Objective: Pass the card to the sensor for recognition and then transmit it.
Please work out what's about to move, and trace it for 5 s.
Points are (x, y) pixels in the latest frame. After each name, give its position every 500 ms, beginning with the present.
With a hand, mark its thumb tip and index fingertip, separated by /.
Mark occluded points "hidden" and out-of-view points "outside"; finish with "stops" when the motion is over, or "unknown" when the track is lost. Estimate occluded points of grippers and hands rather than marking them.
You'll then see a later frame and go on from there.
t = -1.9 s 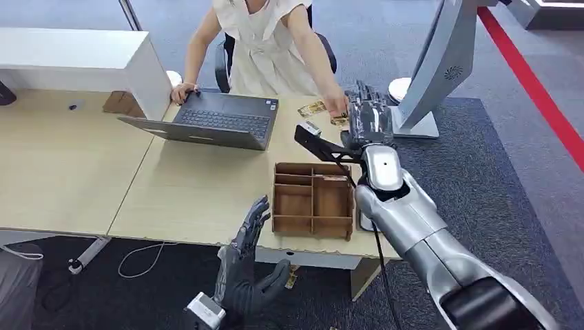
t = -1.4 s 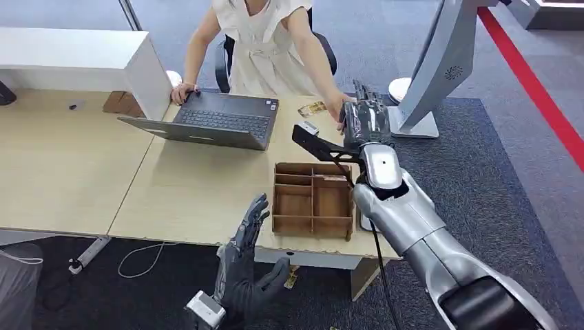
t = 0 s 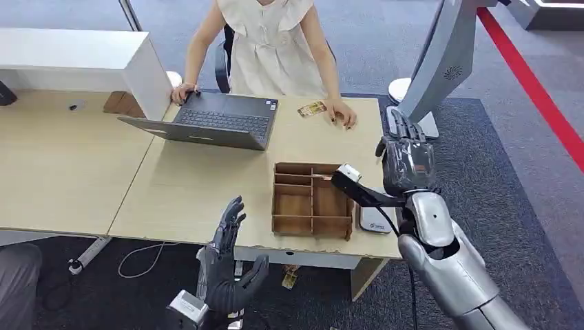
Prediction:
left robot hand: (265, 256)/(240, 197) (246, 254)/(217, 196) (227, 252)/(193, 196) (221, 252)/(185, 198) (224, 247)/(191, 191) (223, 252)/(188, 196) (222, 256)/(186, 201) (216, 257)/(179, 203) (210, 258)/(170, 205) (204, 258)/(163, 207) (204, 259)/(162, 207)
right robot hand: (379, 153)/(383, 139) (369, 165)/(374, 150) (360, 178)/(364, 162) (354, 183)/(359, 169) (377, 162)/(382, 147) (373, 173)/(379, 157) (369, 183)/(375, 167) (369, 187)/(374, 172) (369, 189)/(375, 174) (372, 191)/(378, 176) (382, 195)/(388, 180)

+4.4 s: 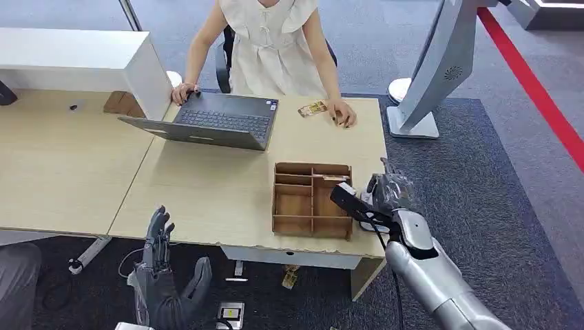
gold printed card: hidden hidden hidden hidden hidden hidden (361, 160) (315, 119) hidden hidden (360, 112)
left robot hand: (204, 258)/(163, 207) (203, 259)/(162, 207) (205, 257)/(163, 206) (206, 256)/(165, 205) (206, 256)/(166, 205) (204, 259)/(164, 207) (206, 253)/(165, 201) (253, 255)/(225, 194) (281, 265)/(258, 199) (292, 270)/(275, 203) (298, 271)/(283, 204)
right robot hand: (369, 191)/(375, 176) (384, 194)/(391, 179) (375, 199)/(380, 184) (366, 203)/(370, 188) (366, 199)/(371, 184) (381, 181)/(387, 167) (360, 153)/(368, 137) (315, 126)/(318, 108) (331, 125)/(334, 108) (353, 124)/(356, 103) (367, 126)/(372, 86)
human hand on the right: (333, 119)/(340, 124) (333, 119)/(340, 124) (333, 119)/(340, 124) (333, 119)/(340, 124) (333, 119)/(340, 124) (333, 119)/(340, 124) (331, 119)/(339, 124) (332, 118)/(340, 123) (316, 116)/(328, 118) (338, 120)/(349, 119) (351, 117)/(360, 118)

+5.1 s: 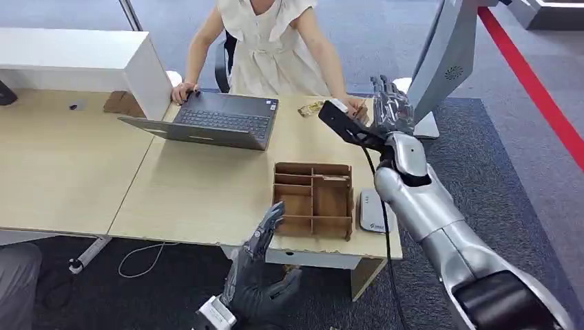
gold printed card: (359, 109) (327, 107) (314, 108) (313, 110) stops
gold printed card: (332, 179) (332, 179) (332, 179) (332, 179) (332, 179) (332, 179) (332, 179) (332, 179) (334, 178) (345, 164) (352, 154)
left robot hand: (297, 270)/(281, 202) (280, 263)/(258, 198) (274, 261)/(252, 197) (276, 264)/(256, 198) (280, 266)/(262, 200) (280, 265)/(264, 201) (282, 266)/(265, 201) (284, 266)/(266, 201) (287, 266)/(271, 200) (291, 266)/(274, 200) (295, 265)/(278, 200)
right robot hand: (367, 128)/(374, 78) (379, 164)/(386, 105) (372, 182)/(376, 122) (353, 188)/(351, 132) (339, 189)/(333, 143) (335, 189)/(329, 150) (333, 187)/(330, 152) (327, 184)/(326, 172) (329, 181)/(331, 167) (342, 165)/(342, 152) (348, 151)/(346, 138)
human hand on the right: (350, 114)/(360, 117) (325, 104)/(330, 112) (313, 102)/(317, 111) stops

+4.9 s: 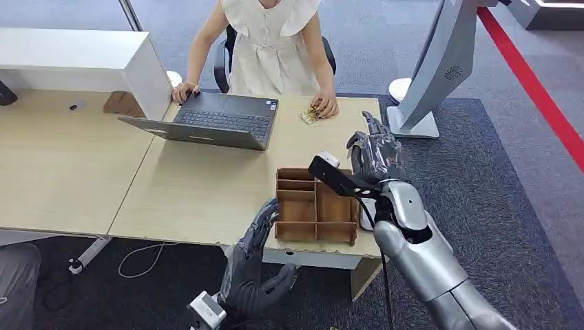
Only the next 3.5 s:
gold printed card: (352, 154) hidden hidden hidden hidden hidden hidden (316, 114)
left robot hand: (294, 265)/(276, 200) (300, 266)/(284, 199) (306, 267)/(291, 198) (311, 268)/(297, 198) (310, 263)/(293, 195) (308, 266)/(291, 198) (299, 265)/(280, 199) (276, 255)/(251, 195)
right robot hand: (351, 155)/(349, 142) (336, 136)/(334, 122) (320, 117)/(319, 102) (305, 103)/(305, 87) (291, 113)/(289, 95) (290, 126)/(285, 89) (295, 139)/(297, 86) (302, 152)/(327, 92)
human hand on the left: (198, 90)/(184, 99) (198, 90)/(184, 99) (198, 90)/(184, 99) (198, 90)/(184, 99) (198, 90)/(184, 99) (198, 90)/(184, 99) (199, 85)/(186, 93) (200, 72)/(191, 79)
human hand on the right: (311, 108)/(317, 115) (314, 101)/(321, 108) (317, 95)/(325, 101) (316, 88)/(325, 94) (300, 93)/(308, 101) (298, 101)/(306, 107) (304, 104)/(312, 111) (314, 108)/(321, 115)

